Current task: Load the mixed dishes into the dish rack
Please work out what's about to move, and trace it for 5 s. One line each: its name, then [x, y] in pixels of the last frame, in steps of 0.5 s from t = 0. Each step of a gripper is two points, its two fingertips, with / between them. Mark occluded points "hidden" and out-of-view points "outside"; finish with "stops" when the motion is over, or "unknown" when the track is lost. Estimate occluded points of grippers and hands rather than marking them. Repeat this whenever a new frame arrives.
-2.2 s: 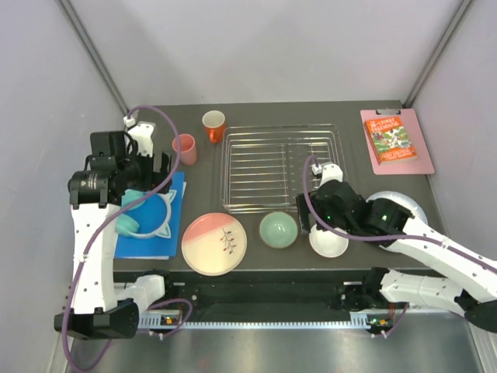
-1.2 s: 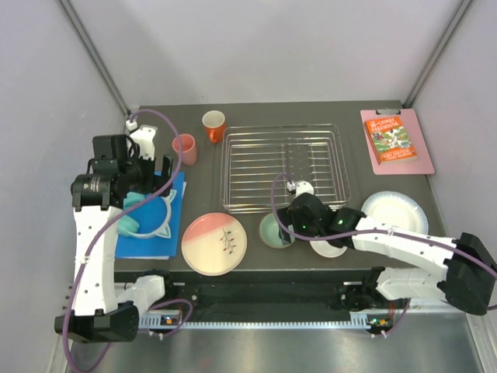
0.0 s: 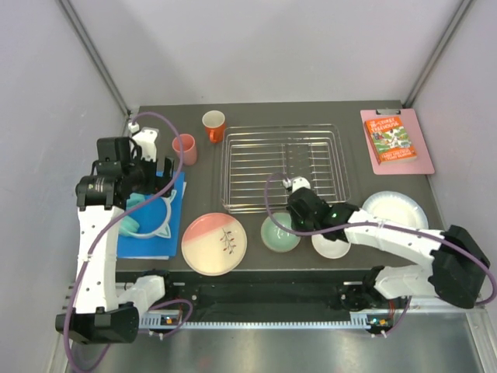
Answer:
green bowl: [280, 232] [286, 173] hidden [304, 144] hidden hidden [325, 159] stops
orange bowl with white inside: [331, 240] [331, 240] [331, 240] [331, 240] [331, 240] [331, 240] [331, 240] [331, 240] [327, 239] [310, 238] hidden
robot's right gripper: [293, 225]/[295, 225] [324, 147]/[326, 147] [340, 141]/[341, 141] [331, 152]/[332, 152] [320, 150]/[336, 146] [332, 153]/[357, 155] [337, 210]/[364, 216] [334, 249]/[358, 254] [326, 247]/[349, 252] [312, 245]/[328, 245] [308, 240]/[309, 240]

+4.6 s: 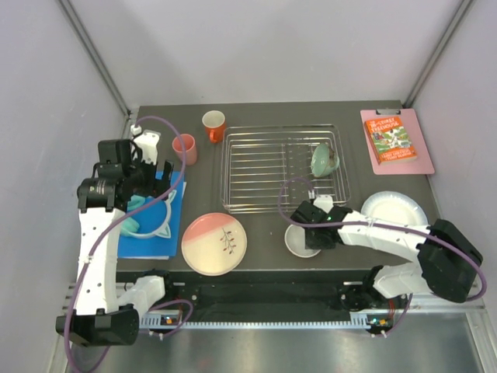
orange bowl with white inside: [304, 239] hidden hidden hidden [331, 172] [328, 181] [328, 184] stops
robot's left gripper: [140, 180]/[169, 187] [140, 179]/[170, 186] [141, 177]/[170, 184] [141, 178]/[170, 185] [141, 178]/[170, 186] [141, 178]/[170, 186] [142, 178]/[170, 186] [143, 177]/[171, 184] [156, 181]/[181, 188] [179, 169]/[201, 179] [183, 152]/[205, 162]
robot's right gripper: [312, 245]/[322, 244] [311, 241]/[312, 241] [317, 190]/[318, 190] [353, 167]/[354, 167] [346, 174]/[346, 174] [339, 182]/[341, 181] [333, 184]/[352, 180] [330, 155]/[359, 166] [371, 170]/[392, 189] [401, 213]/[415, 239] [406, 226]/[419, 255]

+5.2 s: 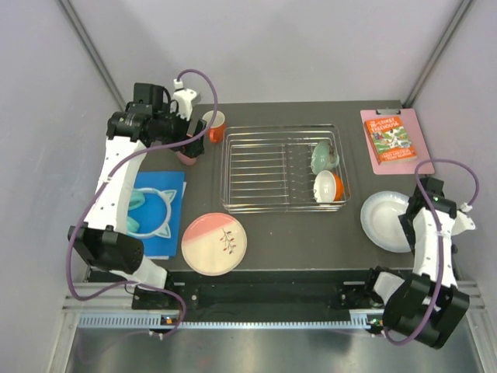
white plate: [394, 221] [394, 221] [393, 218] [387, 203] [382, 196] [375, 198] [378, 184] [383, 178] [388, 162] [397, 118] [346, 121]
robot's left gripper: [182, 140]/[204, 151] [178, 140]/[201, 152] [178, 140]/[202, 152] [179, 142]/[202, 153] [178, 143]/[201, 154] [183, 151]/[206, 161] [189, 167]/[211, 175] [202, 168]/[223, 174] [210, 171]/[229, 177] [213, 174]/[228, 181] [224, 169]/[234, 177]
robot's right gripper: [410, 233]/[421, 261] [411, 236]/[416, 263] [403, 221]/[409, 248] [394, 204]/[399, 228] [388, 214]/[388, 217] [382, 215]/[383, 219] [396, 192]/[396, 193] [401, 177]/[401, 178] [407, 162]/[408, 162] [413, 114]/[414, 115] [359, 113]/[360, 112]

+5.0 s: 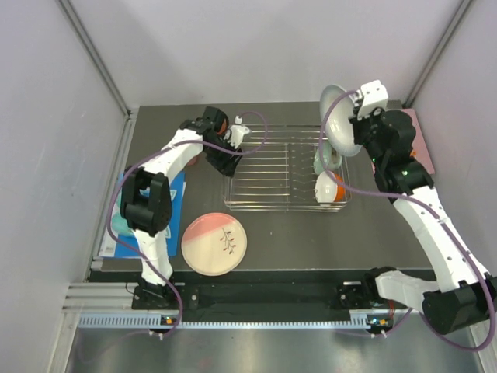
green bowl: [327, 158] [332, 214] [328, 227] [331, 222] [336, 216] [338, 212] [333, 213] [332, 212] [332, 211] [332, 211] [329, 208]
orange bowl with white inside: [329, 187] [307, 240] [292, 257] [295, 250] [302, 245] [305, 241] [306, 238] [306, 237] [306, 235] stops
white plate: [342, 121] [336, 116] [327, 149] [337, 169] [339, 174] hidden [334, 175] [334, 176] hidden [334, 178] [329, 176]
wire dish rack: [287, 167] [283, 204] [281, 210] [284, 206] [288, 202] [290, 199] [288, 197] [287, 197] [287, 195] stops
robot's left gripper: [225, 168]/[234, 176] [234, 167]/[235, 169] [235, 165]/[240, 171] [244, 169]/[245, 169] [246, 167]/[247, 168] [248, 165]/[249, 165] [246, 164]/[247, 164] stops
robot's right gripper: [357, 114]/[357, 114] [349, 109]/[349, 108] [343, 142]/[343, 141] [349, 163]/[350, 163] [348, 162]/[348, 162] [341, 160]/[342, 160] [342, 168]/[342, 167] [339, 168]/[339, 167] [329, 170]/[333, 165] [326, 186]/[351, 166] [347, 174]/[380, 180]

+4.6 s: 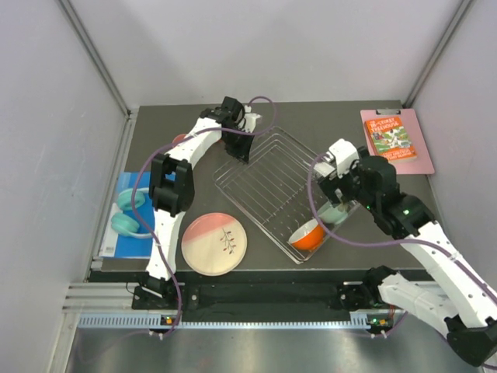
green bowl: [332, 211] [329, 207] [326, 204] [326, 204] [329, 186] [331, 174] [331, 163] stops
orange bowl with white inside: [306, 235] [303, 233] [301, 231] [301, 231] [315, 217] [324, 205] [329, 194] stops
white plate: [334, 178] [328, 176] [324, 175] [323, 175] [319, 160] [316, 150] [314, 141] stops
wire dish rack: [287, 195] [284, 193] [281, 192] [280, 191] [280, 186] [282, 180] [286, 174] stops
robot's left gripper: [245, 163]/[247, 163] [243, 162]/[245, 163] [237, 162]/[238, 163] [236, 162]/[238, 163] [230, 169]/[232, 170] [222, 189]/[232, 191] [224, 182]/[235, 183] [192, 157]/[211, 158] [173, 210]/[191, 220] [186, 215]/[199, 225] [190, 214]/[202, 226]
robot's right gripper: [327, 185]/[353, 166] [353, 176]/[385, 187] [357, 192]/[383, 209] [353, 194]/[377, 210] [349, 175]/[372, 191] [345, 158]/[367, 172] [343, 138]/[365, 151] [351, 119]/[374, 132] [320, 143]/[348, 143] [264, 220]/[285, 207] [248, 235]/[265, 221]

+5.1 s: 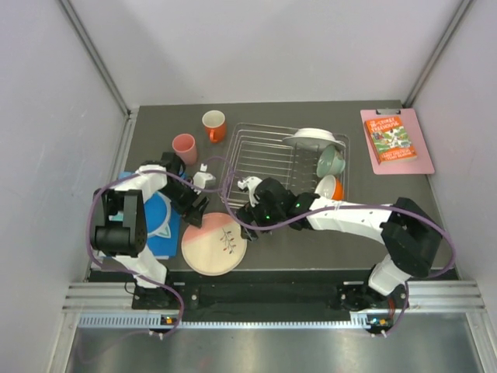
green bowl: [331, 161] [330, 161] [330, 161] [330, 161] [333, 145] stops
orange bowl with white inside: [328, 193] [327, 192] [327, 192] [326, 192] [328, 174] stops
white plate: [314, 140] [314, 139] [314, 139] [314, 139] [319, 123] stops
wire dish rack: [285, 172] [285, 170] [285, 170] [284, 169] [288, 152] stops
pink and cream plate: [214, 244] [214, 244] [215, 245] [215, 245] [215, 245] [215, 245] [216, 245] [216, 247] [217, 249] [221, 249] [225, 244]
robot's left gripper: [191, 215]/[202, 227] [197, 220]/[200, 224] [200, 217]/[200, 218] [194, 220]/[199, 226] [192, 221]/[196, 227] [190, 224]/[195, 231] [197, 222]/[199, 225] [203, 222]/[204, 222] [204, 222]/[205, 222] [202, 196]/[210, 204] [214, 202]/[215, 212]
robot's right gripper: [243, 235]/[259, 221] [240, 243]/[255, 228] [242, 247]/[256, 232] [250, 245]/[265, 232] [271, 221]/[288, 213] [278, 218]/[295, 211] [246, 235]/[257, 226] [235, 236]/[243, 229] [240, 234]/[240, 234] [243, 222]/[243, 221] [240, 214]/[241, 214]

